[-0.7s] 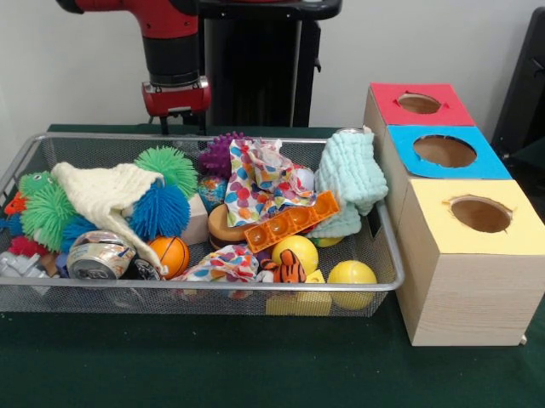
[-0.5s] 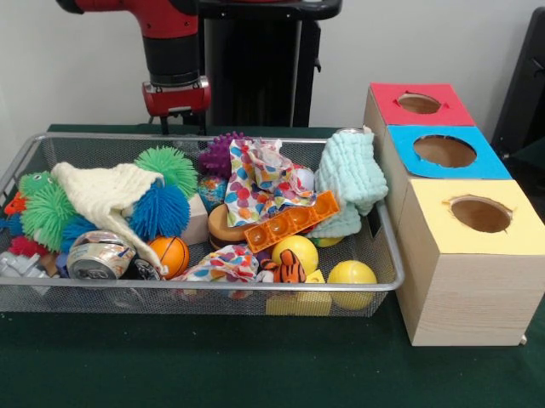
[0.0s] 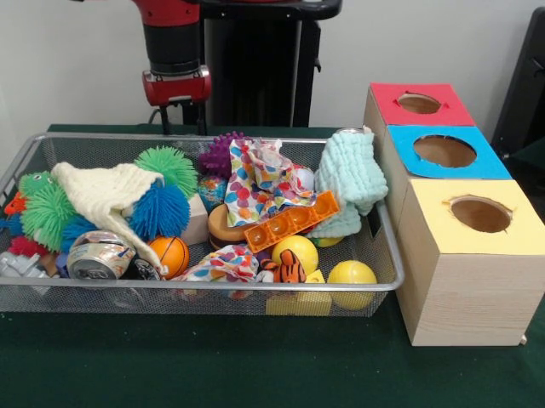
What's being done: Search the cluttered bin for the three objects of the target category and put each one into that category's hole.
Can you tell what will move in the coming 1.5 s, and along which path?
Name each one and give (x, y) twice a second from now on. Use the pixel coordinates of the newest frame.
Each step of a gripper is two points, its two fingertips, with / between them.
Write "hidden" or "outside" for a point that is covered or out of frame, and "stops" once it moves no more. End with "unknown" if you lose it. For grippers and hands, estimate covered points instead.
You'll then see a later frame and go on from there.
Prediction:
gripper: (195, 139)/(171, 142) (201, 123)/(177, 126) (216, 123)/(194, 128) (228, 125)/(206, 132)

